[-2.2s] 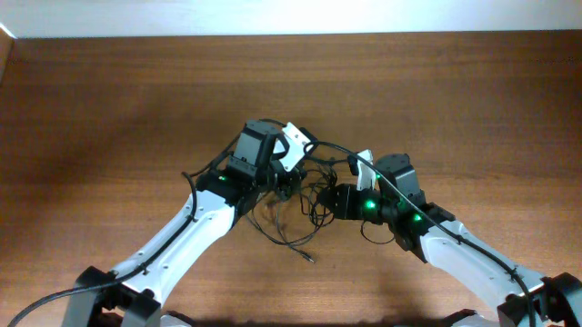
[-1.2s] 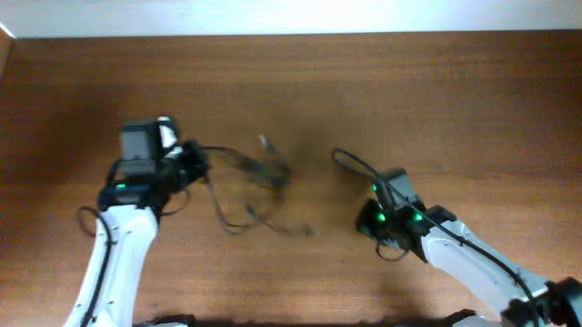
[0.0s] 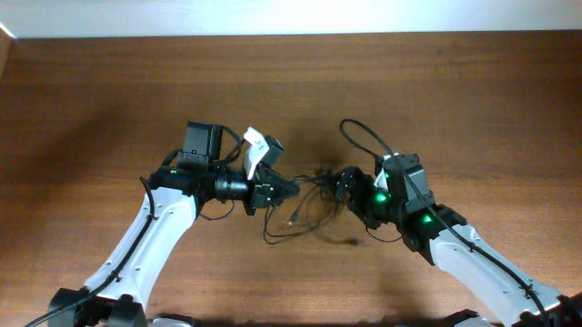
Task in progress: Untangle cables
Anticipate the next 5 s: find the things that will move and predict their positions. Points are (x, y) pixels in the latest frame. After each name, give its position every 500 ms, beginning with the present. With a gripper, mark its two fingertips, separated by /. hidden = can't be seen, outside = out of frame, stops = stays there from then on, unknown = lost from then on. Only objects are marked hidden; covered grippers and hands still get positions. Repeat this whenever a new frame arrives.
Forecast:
thin black cable: (320, 202) (296, 191) (285, 186) (316, 192) (336, 173) (324, 174) (312, 176) (300, 177) (303, 178) (312, 180) (308, 182)
thick black USB cable: (296, 205) (285, 189) (283, 178) (303, 182) (300, 171) (295, 178) (289, 185) (284, 193) (276, 189) (290, 188) (300, 187)
thin black cable: (322, 187) (298, 179) (286, 178) (323, 187) (355, 173) (341, 177) (327, 182) (313, 186) (338, 177) (338, 178) (317, 179)
robot's left gripper: (298, 190)/(298, 190) (305, 187)/(305, 187) (286, 159)/(286, 159) (309, 178)/(309, 178) (259, 150)/(259, 150) (201, 154)/(201, 154) (259, 159)/(259, 159) (241, 176)/(241, 176) (207, 207)/(207, 207) (259, 171)/(281, 170) (279, 177)/(279, 177)
robot's right gripper: (326, 180)/(348, 202) (359, 197)/(377, 213) (319, 193)/(341, 200) (302, 168)/(322, 191) (386, 182)/(409, 215) (409, 191)/(432, 225) (349, 183)/(372, 189) (320, 175)/(346, 173) (430, 156)/(430, 156) (364, 176)/(393, 187) (326, 183)/(327, 183)

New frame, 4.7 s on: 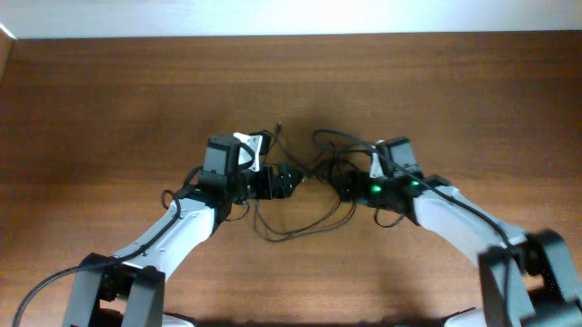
thin black cable: (316, 182) (302, 182) (313, 189) (325, 196) (313, 190) (302, 180) (306, 173) (296, 175) (287, 176) (283, 178) (281, 179)
thick black USB cable: (302, 189) (298, 185) (311, 180) (323, 175) (307, 168) (302, 162) (307, 156) (299, 164) (290, 171) (286, 176) (286, 175)
thin black cable: (329, 182) (309, 178) (326, 178) (343, 178) (332, 179) (321, 172) (322, 171) (313, 182) (304, 194) stops
robot's left gripper: (272, 176)/(302, 176) (274, 187)/(274, 187) (238, 150)/(243, 147) (325, 188)/(346, 182) (304, 162)/(304, 162) (306, 167)/(306, 167) (325, 168)/(325, 168) (241, 168)/(241, 168) (219, 164)/(220, 163) (254, 185)/(279, 175) (296, 204)/(300, 198)
robot's right gripper: (339, 187)/(368, 193) (320, 177)/(320, 177) (350, 190)/(351, 190) (355, 191)/(355, 191) (377, 215)/(384, 217) (319, 203)/(331, 205) (350, 205)/(362, 211) (405, 219)/(413, 224) (385, 203)/(415, 219) (348, 210)/(384, 218) (350, 210)/(387, 218)

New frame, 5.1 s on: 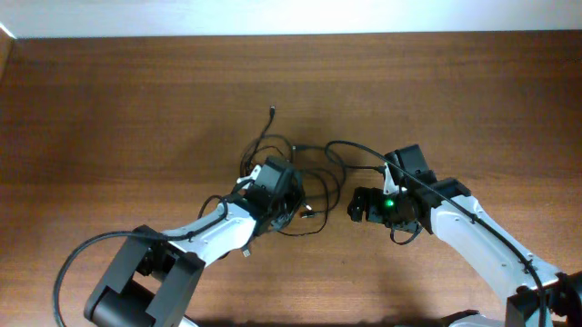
thin black cable: (280, 180) (291, 168) (273, 182) (273, 178) (263, 178) (243, 175) (234, 173) (261, 170) (272, 164) (220, 158) (177, 149)
thick black USB cable: (286, 174) (286, 176) (282, 174) (280, 174) (279, 174) (272, 172) (267, 171) (303, 178) (360, 190) (370, 199) (395, 205)
thin black cable: (300, 196) (306, 180) (291, 191) (286, 189) (281, 192) (265, 194) (256, 199) (317, 195) (397, 183) (398, 187) (427, 193)
robot's left gripper: (296, 204)/(303, 193) (296, 156)/(296, 156) (244, 159)/(258, 160) (241, 166)/(252, 166) (251, 138)/(279, 144) (231, 113)/(231, 113) (187, 138)/(187, 138) (201, 145)/(201, 145) (124, 149)/(124, 149) (128, 111)/(128, 111) (79, 116)/(80, 116)
robot's right gripper: (350, 210)/(387, 218) (350, 211)/(388, 220) (306, 220)/(334, 220) (302, 207)/(332, 202) (326, 214)/(363, 212) (328, 212)/(365, 210) (287, 203)/(306, 193) (324, 174)/(324, 174) (439, 156)/(452, 167) (332, 179)/(368, 182) (442, 181)/(442, 182)

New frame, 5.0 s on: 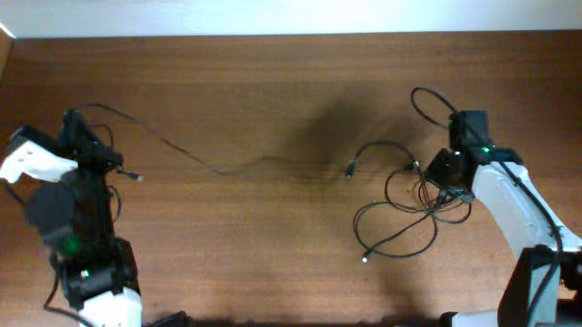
thin black cable: (177, 149) (222, 162) (249, 176) (209, 191) (142, 209) (129, 210) stops
thick black USB cable: (395, 205) (395, 205) (395, 205) (395, 205) (395, 205) (395, 205) (378, 197) (336, 175) (336, 190) (338, 207) (346, 210)
thin black cable: (427, 193) (430, 195) (429, 196) (429, 196) (428, 196) (424, 195) (402, 183) (347, 156) (342, 162) (356, 182) (357, 193)
robot's left gripper: (79, 116)/(80, 116) (239, 127)/(239, 127) (233, 191)/(235, 187) (243, 192)/(243, 192) (123, 224)/(123, 224) (99, 196)/(113, 168) (244, 189)/(279, 178) (251, 176)/(287, 172) (296, 152)/(330, 170) (298, 159)/(318, 163) (259, 159)/(294, 154)
robot's right gripper: (442, 181)/(442, 182) (387, 170)/(417, 184) (390, 184)/(424, 197) (390, 189)/(425, 201) (390, 195)/(425, 206) (393, 192)/(428, 204) (387, 179)/(410, 186) (359, 124)/(359, 124) (351, 137)/(351, 137) (406, 102)/(407, 101) (467, 82)/(467, 82)

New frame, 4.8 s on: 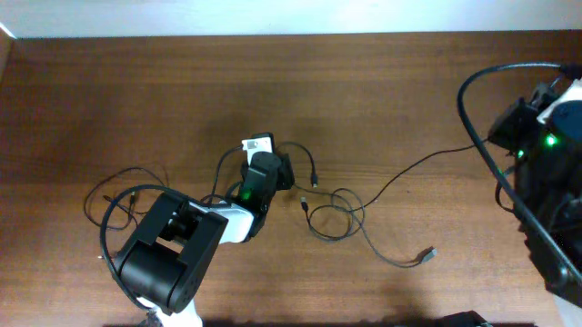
thick black USB cable: (346, 211) (347, 209) (347, 209) (349, 202) (353, 175) (358, 154) (359, 163) (337, 160) (301, 155) (265, 150) (261, 145)
thin black cable: (368, 198) (340, 185) (338, 191) (343, 187) (359, 148) (379, 98) (365, 106) (343, 115) (317, 126) (291, 136) (456, 170)
robot's left gripper: (264, 159)/(288, 157) (257, 160)/(294, 155) (257, 161)/(294, 156) (257, 161)/(294, 156) (257, 161)/(294, 156) (273, 145)/(312, 149) (329, 145)/(361, 176) (280, 112)/(280, 112) (199, 93)/(199, 93) (150, 117)/(150, 117) (154, 140)/(180, 130)
robot's right gripper: (539, 88)/(539, 88) (391, 123)/(391, 123) (365, 177)/(367, 177) (352, 185)/(367, 186) (405, 80)/(405, 80) (417, 59)/(417, 59) (382, 77)/(382, 77) (376, 91)/(377, 91) (282, 68)/(283, 68) (293, 119)/(293, 118) (554, 60)/(554, 60)

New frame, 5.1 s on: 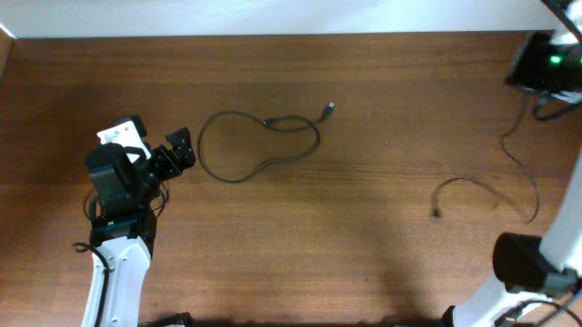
thin black cable: (498, 178) (398, 167) (402, 176) (405, 185) (403, 187) (401, 183) (403, 184) (386, 144) (363, 94) (361, 111) (364, 131)
robot's left gripper: (151, 146)/(187, 132) (163, 175)/(197, 157) (167, 186)/(200, 167) stops
robot's right gripper: (514, 73)/(514, 73) (409, 106)/(410, 106) (460, 157)/(461, 157) (424, 190)/(446, 203) (428, 195)/(436, 203) (414, 167)/(435, 201) (442, 179)/(457, 216) (422, 194)/(423, 194) (389, 44)/(389, 44) (313, 43)/(313, 43) (474, 120)/(475, 120)

